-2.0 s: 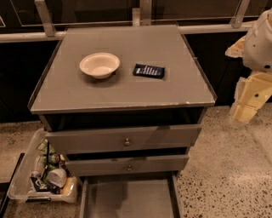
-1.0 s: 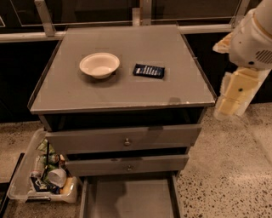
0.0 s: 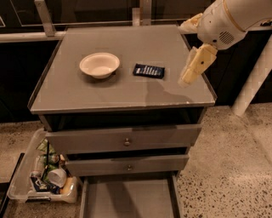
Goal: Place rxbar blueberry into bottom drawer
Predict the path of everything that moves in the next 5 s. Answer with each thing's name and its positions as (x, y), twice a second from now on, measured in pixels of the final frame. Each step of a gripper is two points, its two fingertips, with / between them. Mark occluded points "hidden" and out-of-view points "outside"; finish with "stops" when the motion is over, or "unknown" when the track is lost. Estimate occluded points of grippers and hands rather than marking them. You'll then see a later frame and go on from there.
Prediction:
robot gripper with yellow fingers: (182, 85)/(180, 29) (174, 84)/(173, 29) (167, 83)/(167, 28) (158, 81)/(160, 33) (156, 80)/(162, 39) (154, 80)/(161, 42) (153, 80)/(161, 45) (151, 83)/(160, 50) (151, 84)/(159, 54) (150, 83)/(156, 59) (150, 80)/(153, 66)

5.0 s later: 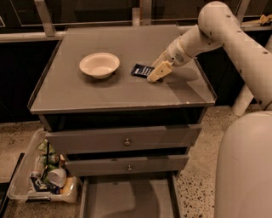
dark blue rxbar blueberry bar: (147, 72) (146, 72) (146, 73) (147, 74) (150, 76) (157, 88) (169, 90) (171, 113) (173, 137) (170, 160) (160, 180)
robot gripper with yellow fingers: (150, 80)/(153, 66) (149, 78)/(151, 67) (149, 79)/(151, 68) (150, 80)/(152, 68) (154, 82)/(155, 68) (161, 96)/(161, 79) (172, 98)/(173, 80) (173, 117)/(174, 103) (174, 136)/(174, 126) (171, 155)/(171, 148) (160, 176)/(160, 169)

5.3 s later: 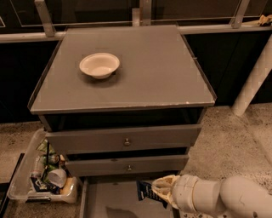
dark blue rxbar blueberry bar: (153, 194) (150, 193) (152, 189) (151, 188) (150, 186) (147, 191) (145, 194) (143, 196) stops
robot gripper with yellow fingers: (153, 189)/(153, 183) (149, 190)/(150, 184) (150, 187)/(151, 182) (149, 185)/(150, 180) (148, 183)/(149, 178) (146, 188)/(147, 184) (145, 191)/(145, 187) (144, 193)/(144, 189) (142, 193)/(143, 189) stops

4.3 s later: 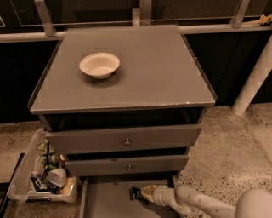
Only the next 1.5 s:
robot gripper with yellow fingers: (142, 193)/(142, 189) (142, 193)/(142, 189) (140, 195)/(143, 187) (138, 198)/(145, 184)

